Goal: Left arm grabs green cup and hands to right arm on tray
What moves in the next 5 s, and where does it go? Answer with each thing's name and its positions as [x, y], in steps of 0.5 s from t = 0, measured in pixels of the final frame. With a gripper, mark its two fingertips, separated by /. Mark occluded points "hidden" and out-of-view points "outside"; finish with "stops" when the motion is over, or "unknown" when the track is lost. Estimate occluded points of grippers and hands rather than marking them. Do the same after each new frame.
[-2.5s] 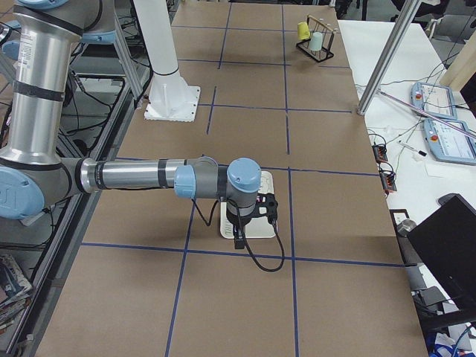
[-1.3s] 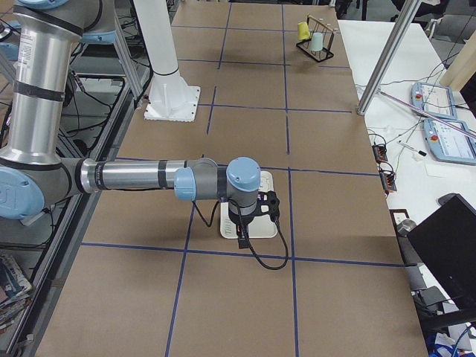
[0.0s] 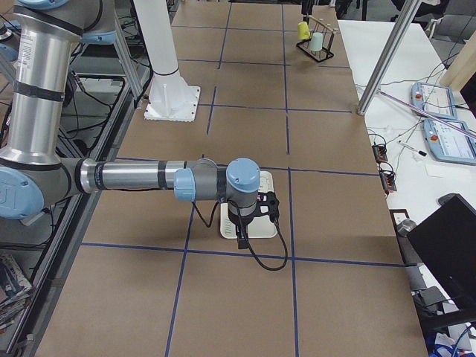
pale green cup: [316, 42] [316, 42] [316, 42] [316, 42] [317, 39] [320, 34] [316, 23] [309, 18] [298, 29] [286, 37] [270, 42]
robot's left gripper: [308, 19]/[304, 25] [313, 28]/[309, 36] [317, 34]/[313, 42] [317, 37]/[313, 45] [317, 39]/[314, 46] [320, 33]/[317, 39] [316, 19]/[314, 24] [308, 15]/[308, 20] [297, 29]/[299, 31] [281, 37]/[283, 37] [266, 41]/[269, 39]
robot's right gripper: [238, 220]/[241, 244] [238, 220]/[241, 245] [238, 221]/[241, 245] [238, 221]/[240, 246] [238, 221]/[240, 246] [238, 221]/[240, 246] [238, 221]/[241, 246] [241, 216]/[244, 241] [258, 187]/[260, 211] [270, 148]/[269, 171] [270, 111]/[269, 134]

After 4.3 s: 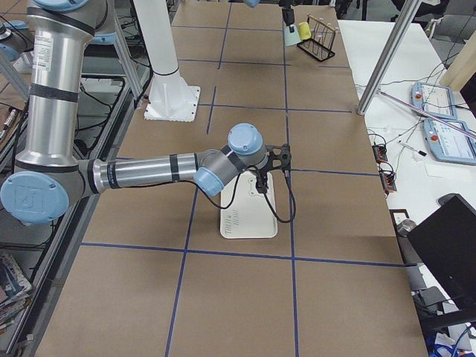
pale green cup: [292, 35] [276, 40] [263, 44] [252, 45] [243, 47] [235, 48] [229, 48] stops
robot's left gripper: [288, 34]/[291, 35] [271, 40]/[274, 39] [259, 44]/[262, 40] [249, 45]/[252, 39] [241, 51]/[243, 43] [235, 52]/[236, 42] [227, 51]/[229, 39] [227, 54]/[228, 42] stops
robot's right gripper: [265, 163]/[265, 187] [273, 125]/[271, 147] [262, 96]/[261, 118] [249, 72]/[249, 93] [242, 55]/[241, 76] [236, 47]/[235, 67] [233, 42]/[233, 63] [234, 40]/[233, 60] [234, 36]/[233, 56] stops

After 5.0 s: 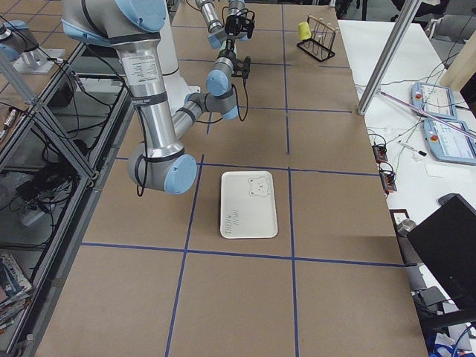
pale green cup: [228, 50] [229, 50] [229, 50] [229, 50] [229, 49] [230, 49] [238, 54] [248, 75] [258, 98] [259, 125] [255, 153]
robot's left gripper: [227, 55]/[228, 43] [227, 55]/[228, 43] [227, 55]/[228, 43] [227, 55]/[229, 43] [229, 55]/[233, 39] [242, 60]/[246, 45] [270, 62]/[275, 51] [286, 55]/[292, 52] [292, 36]/[296, 37] [289, 14]/[287, 20] [275, 2]/[271, 8]
robot's right gripper: [233, 39]/[231, 56] [231, 42]/[230, 52] [230, 43]/[229, 50] [230, 45]/[230, 47] [230, 46]/[230, 47] [230, 45]/[230, 46] [238, 51]/[238, 52] [253, 68]/[252, 69] [261, 91]/[261, 92] [260, 119]/[260, 120] [255, 160]/[255, 160]

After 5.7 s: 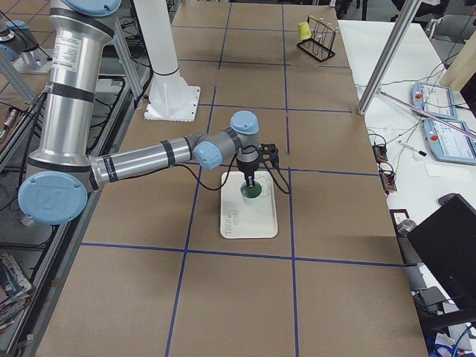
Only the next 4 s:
robot's right gripper: [249, 186]/[250, 187] [253, 187]/[253, 188] [249, 189]/[249, 190] [248, 187]/[248, 191] [248, 174]/[249, 190] [245, 194]/[249, 216] [226, 218]/[230, 242] stops

